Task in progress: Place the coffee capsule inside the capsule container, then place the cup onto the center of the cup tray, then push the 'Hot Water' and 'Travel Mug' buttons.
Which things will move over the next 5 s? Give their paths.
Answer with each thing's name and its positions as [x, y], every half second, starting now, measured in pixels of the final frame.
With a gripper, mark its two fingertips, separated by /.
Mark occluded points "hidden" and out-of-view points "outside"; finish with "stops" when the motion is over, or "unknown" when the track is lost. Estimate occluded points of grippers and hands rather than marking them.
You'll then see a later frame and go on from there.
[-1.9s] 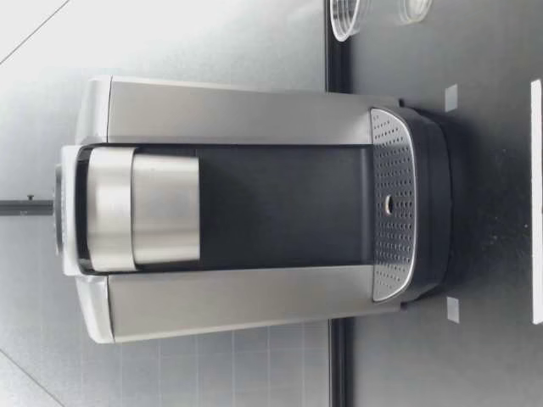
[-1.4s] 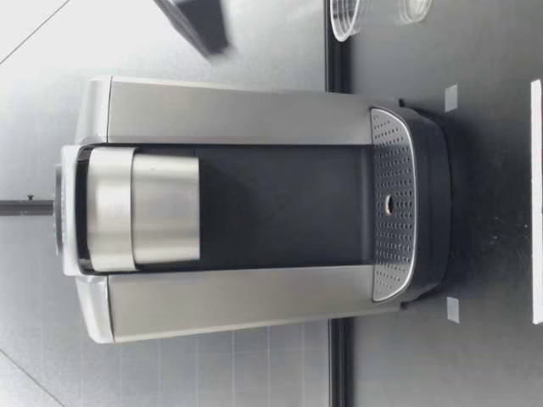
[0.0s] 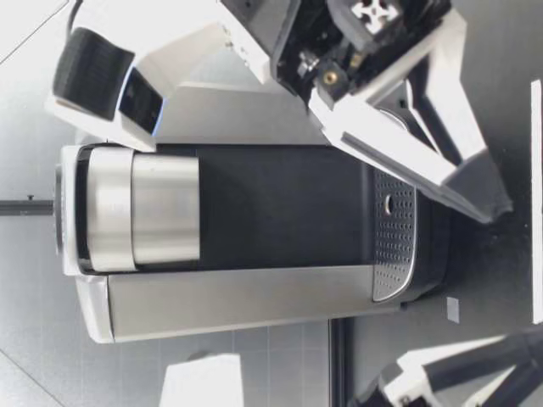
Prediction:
white coffee capsule: hidden hidden hidden hidden hidden [495, 323] [491, 324] [484, 324] [463, 311] [321, 275] [106, 237]
silver coffee machine lid with handle: [97, 209] [97, 209] [97, 209] [97, 209] [97, 209] [97, 209] [93, 209] [82, 209] [44, 209] [33, 209] [30, 209]
left gripper: [541, 332]/[541, 386] [541, 293]/[541, 342] [541, 260]/[541, 303] [541, 248]/[541, 281] [518, 262]/[535, 293] [454, 288]/[514, 335] [447, 289]/[508, 336] [437, 289]/[499, 335] [409, 278]/[470, 321] [264, 255]/[312, 285] [73, 228]/[100, 244]
right gripper: [490, 220]/[509, 209] [523, 220]/[530, 208] [541, 223]/[541, 209] [541, 228]/[541, 214] [436, 217]/[439, 207] [170, 188]/[179, 189] [114, 189]/[125, 190] [56, 184]/[65, 186] [0, 162]/[0, 165] [0, 162]/[5, 164] [0, 136]/[3, 139]

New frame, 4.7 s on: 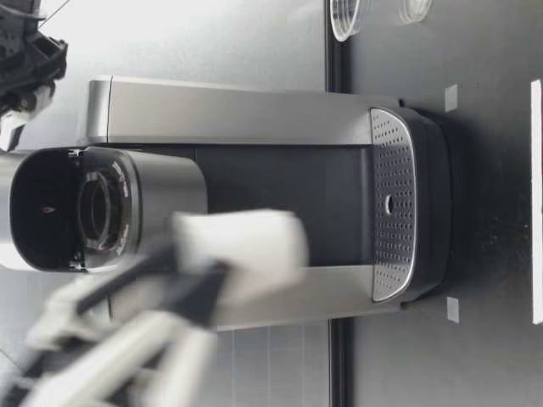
white coffee capsule: [240, 258] [17, 224] [20, 214] [57, 214] [78, 211] [92, 210] [92, 210] [92, 210] [92, 211] hidden hidden
silver coffee machine lid with handle: [30, 209] [30, 209] [30, 209] [30, 209] [30, 209] [30, 209] [30, 209] [30, 209] [36, 210] [68, 209] [84, 209]
left gripper: [182, 247]/[224, 267] [0, 215]/[18, 229] [5, 203]/[28, 217] [25, 201]/[79, 210] [40, 200]/[94, 207] [58, 227]/[105, 236] [112, 290]/[139, 307] [166, 354]/[173, 377] [157, 368]/[161, 395] [137, 383]/[141, 404] [139, 384]/[143, 404]
right gripper: [0, 161]/[8, 163] [0, 119]/[0, 123] [0, 116]/[0, 121] [0, 112]/[0, 117] [0, 113]/[0, 117] [1, 122]/[3, 126] [4, 140]/[11, 142] [7, 158]/[19, 159] [0, 170]/[6, 171] [0, 171]/[0, 173] [4, 173]/[12, 174]

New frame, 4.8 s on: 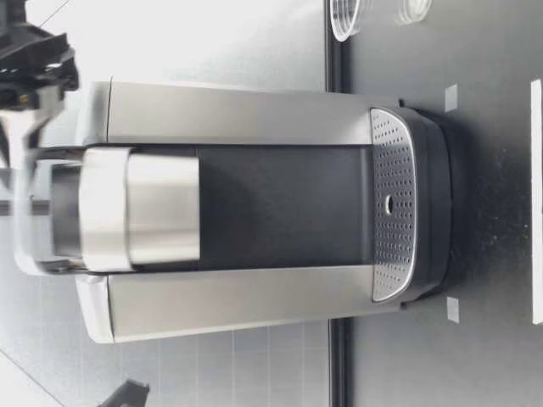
silver coffee machine lid with handle: [76, 209] [95, 209] stops
clear plastic cup: [378, 3] [378, 3] [378, 3] [378, 3] [378, 3] [378, 4] [378, 4] [378, 2] [344, 48] [329, 119] [334, 157]
left gripper: [139, 384]/[143, 404] [139, 384]/[143, 404] [152, 380]/[156, 401] [168, 382]/[170, 404] [176, 385]/[177, 405] [179, 386]/[180, 405] [183, 387]/[184, 405] [184, 388]/[186, 405] [184, 388]/[186, 405] [185, 389]/[187, 405] [179, 395]/[181, 405]
right gripper: [6, 188]/[17, 190] [0, 150]/[5, 151] outside outside outside outside outside outside [295, 10]/[302, 6] [295, 70]/[302, 65] [302, 110]/[309, 104]

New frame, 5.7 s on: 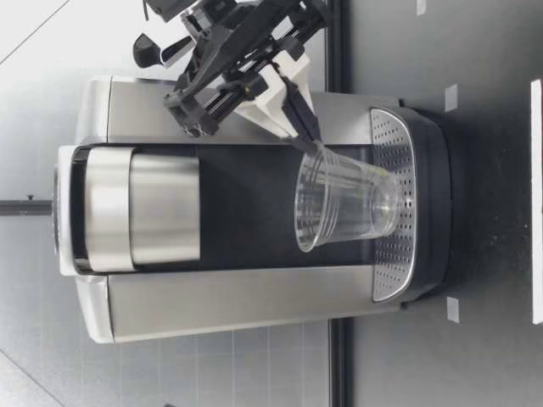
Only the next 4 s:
left gripper: [170, 405]/[171, 405] outside outside outside outside [48, 399]/[62, 401] [56, 393]/[72, 396] stops
right gripper: [314, 154]/[322, 148] [293, 131]/[306, 120] [272, 108]/[291, 92] [207, 90]/[225, 77] [131, 72]/[147, 66] [55, 55]/[69, 54] [31, 50]/[47, 49] [22, 46]/[37, 45] [22, 43]/[38, 42]

